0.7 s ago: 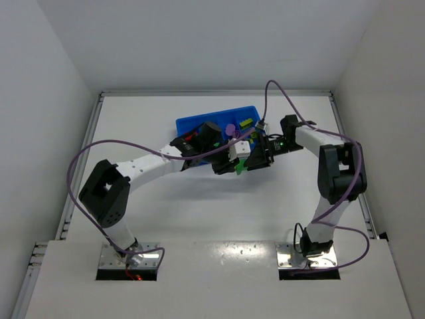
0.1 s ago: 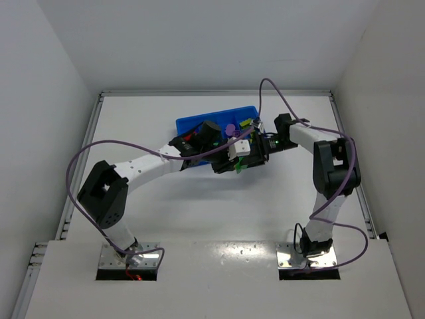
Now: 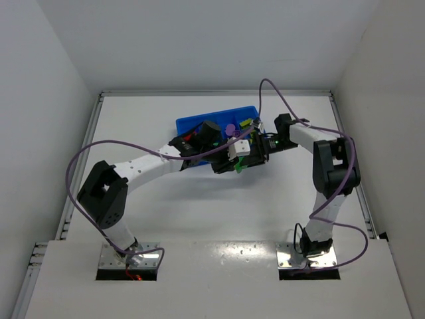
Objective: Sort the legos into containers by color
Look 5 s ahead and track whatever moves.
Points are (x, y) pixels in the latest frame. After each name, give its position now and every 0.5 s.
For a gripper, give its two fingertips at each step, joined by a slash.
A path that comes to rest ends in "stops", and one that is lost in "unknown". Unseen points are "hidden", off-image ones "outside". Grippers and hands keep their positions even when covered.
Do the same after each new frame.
lime green lego brick: (236, 165) (230, 146) (225, 127) (233, 115) (246, 120) (253, 127) stops
green lego brick: (239, 166) (244, 163) (249, 159) (262, 153) (270, 153) (265, 152) (253, 153) (249, 156) (246, 160) (229, 170) (211, 143)
small green lego brick: (243, 164) (248, 160) (253, 156) (266, 151) (274, 150) (269, 150) (258, 150) (254, 152) (251, 154) (270, 144) (268, 147)
robot's left gripper: (233, 161)/(235, 169) (222, 159)/(224, 167) (204, 136)/(209, 142) (229, 113)/(234, 117) (245, 120)/(249, 124) (243, 130)/(251, 138) (244, 145)/(243, 151) (248, 148)/(246, 154) (250, 152)/(249, 154) (231, 162)/(231, 164) (212, 130)/(217, 134)
robot's right gripper: (240, 165)/(241, 167) (246, 159)/(246, 161) (248, 158)/(248, 159) (266, 154)/(270, 153) (274, 153)/(278, 153) (269, 152)/(271, 152) (256, 155)/(256, 154) (250, 159)/(250, 158) (249, 159)/(249, 158) (266, 150)/(267, 148) (264, 154)/(265, 152)

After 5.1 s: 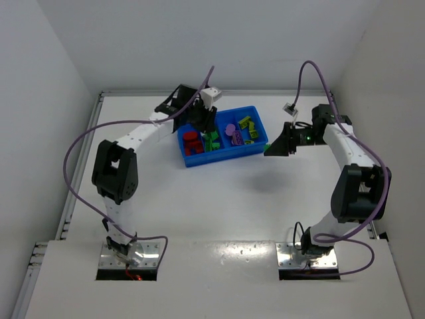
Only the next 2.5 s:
small green lego brick: (267, 148) (247, 142) (228, 136) (213, 135) (209, 140) (209, 145)
robot's left gripper: (210, 125)/(215, 129) (209, 128)/(217, 132) (195, 100)/(213, 107) (152, 118)/(172, 120) (143, 124)/(162, 124) (137, 134)/(156, 133)
robot's right gripper: (264, 153)/(265, 152) (261, 153)/(262, 152) (237, 142)/(239, 139) (212, 137)/(217, 134) (211, 141)/(217, 137) (205, 142)/(216, 135)

